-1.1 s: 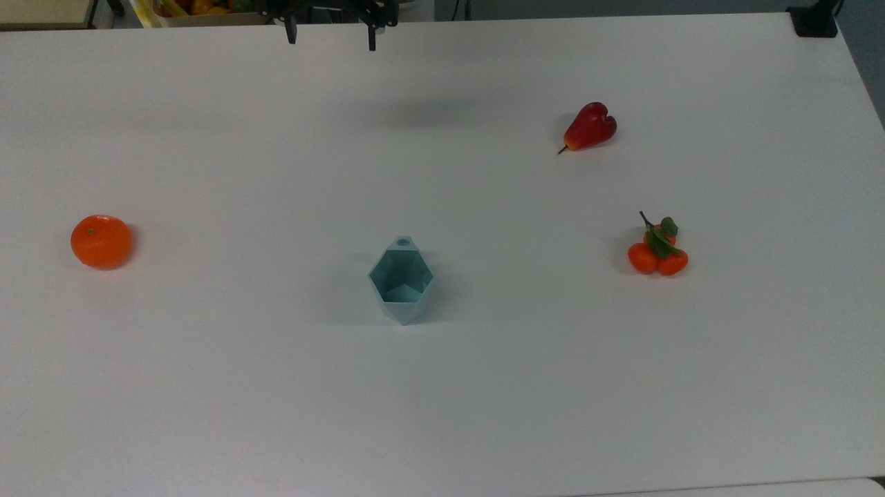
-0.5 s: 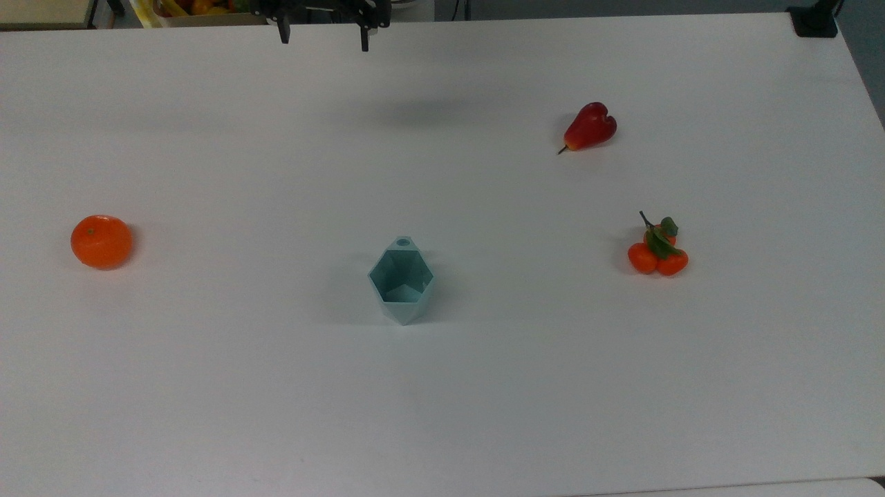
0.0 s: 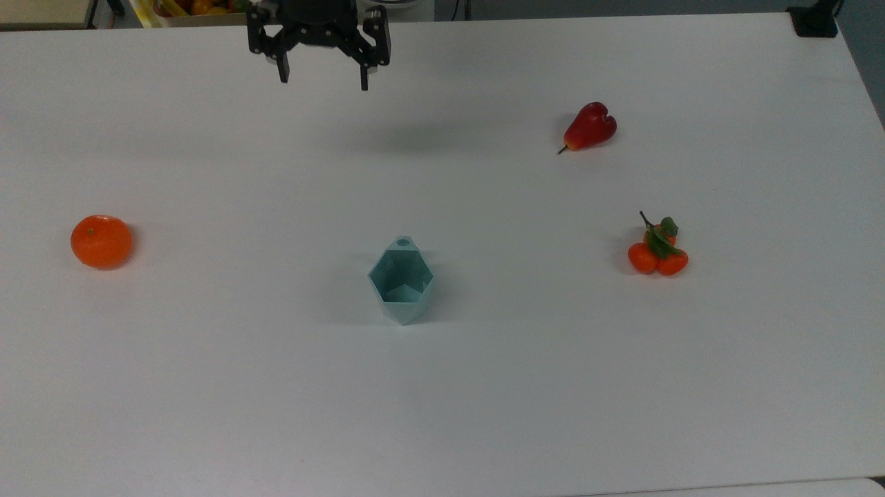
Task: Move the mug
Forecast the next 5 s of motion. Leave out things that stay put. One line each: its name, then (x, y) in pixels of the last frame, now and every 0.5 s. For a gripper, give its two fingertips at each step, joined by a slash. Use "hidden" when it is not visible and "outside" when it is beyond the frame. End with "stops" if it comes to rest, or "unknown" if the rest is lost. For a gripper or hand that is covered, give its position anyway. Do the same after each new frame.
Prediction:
teal hexagonal mug: (402, 282) (402, 282) (402, 282) (401, 282) (398, 283) (395, 285) (388, 240) (378, 175) (375, 142) (375, 138) (375, 135)
black robot gripper: (283, 81)/(364, 90) (303, 154)/(378, 159) (342, 215)/(412, 216) (364, 245)/(415, 244) (376, 253)/(408, 251) (378, 252)/(405, 250) (373, 206)/(398, 205) (364, 142)/(389, 141) (363, 111)/(384, 111) (353, 102)/(388, 105) (335, 93)/(393, 99)

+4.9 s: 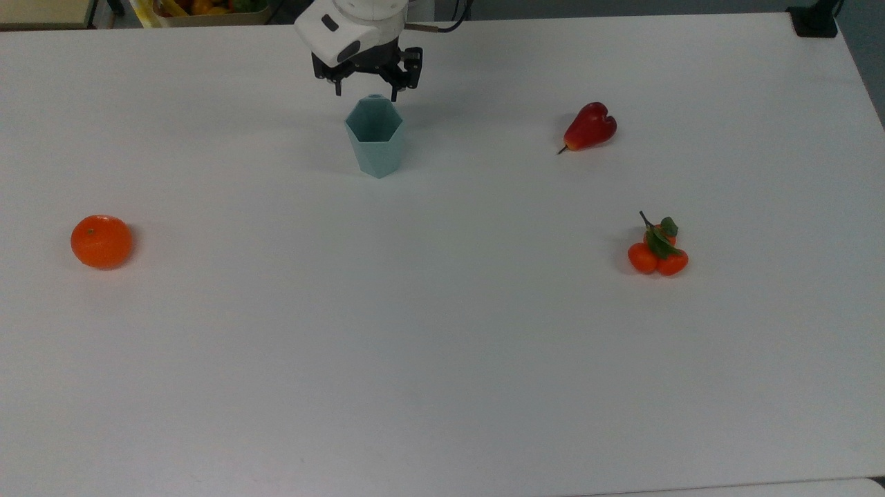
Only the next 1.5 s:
black robot gripper: (339, 95)/(393, 101) (319, 86)/(397, 94) (317, 44)/(399, 53) (301, 16)/(385, 24)

